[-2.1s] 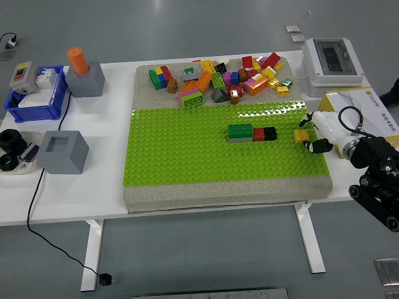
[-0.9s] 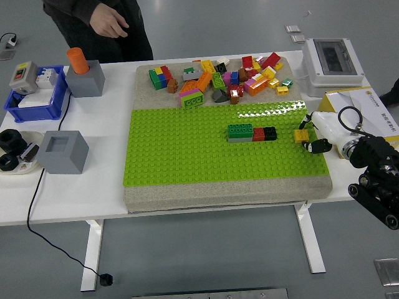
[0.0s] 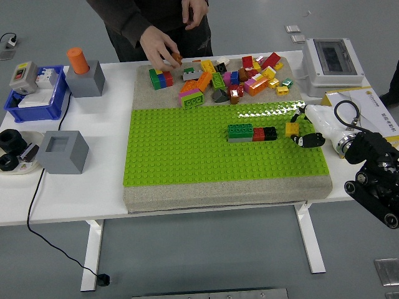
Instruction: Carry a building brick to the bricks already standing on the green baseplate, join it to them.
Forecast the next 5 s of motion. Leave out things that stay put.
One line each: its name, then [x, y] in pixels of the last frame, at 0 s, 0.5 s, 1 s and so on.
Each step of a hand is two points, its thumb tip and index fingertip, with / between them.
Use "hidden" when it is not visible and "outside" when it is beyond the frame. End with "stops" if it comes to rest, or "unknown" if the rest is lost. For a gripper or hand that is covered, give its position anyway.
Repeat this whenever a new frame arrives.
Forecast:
yellow square brick: [292, 130] [271, 126] [264, 128] [262, 128] stops
brown square brick: [176, 59] [170, 14] [185, 15] [187, 15] [199, 19] [222, 30] hidden hidden hidden hidden hidden
white and black robot hand: [291, 136]/[292, 121] [270, 134]/[270, 119] [264, 136]/[264, 121] [262, 135]/[261, 121] [261, 136]/[260, 121] [260, 136]/[259, 120] [260, 137]/[257, 119] [257, 136]/[255, 117] [252, 138]/[257, 118] [248, 143]/[258, 124] [247, 144]/[258, 127]
human hand on the left: [178, 52]/[179, 66] [169, 12]/[175, 31] [182, 13]/[189, 29] [182, 13]/[187, 28] [183, 14]/[188, 29] [181, 14]/[185, 30] [163, 12]/[164, 27] [150, 6]/[150, 19] [148, 4]/[148, 17] [116, 2]/[111, 9] outside
human hand on the right: [185, 22]/[186, 29] [173, 8]/[169, 22] [187, 8]/[185, 22] [188, 8]/[187, 22] [199, 11]/[199, 24] [220, 23]/[224, 35] [269, 76]/[277, 86] [295, 110]/[306, 118] [296, 95]/[309, 100] [201, 46]/[210, 49] outside

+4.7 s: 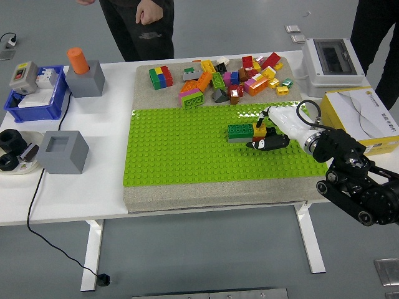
white and black robot hand: [246, 145]/[257, 126] [247, 144]/[258, 127] [248, 143]/[259, 127] [247, 145]/[259, 128] [247, 145]/[258, 129] [254, 136]/[265, 121] [265, 128]/[275, 113] [293, 125]/[298, 108] [304, 130]/[305, 112] [300, 126]/[302, 110] [300, 126]/[303, 108]

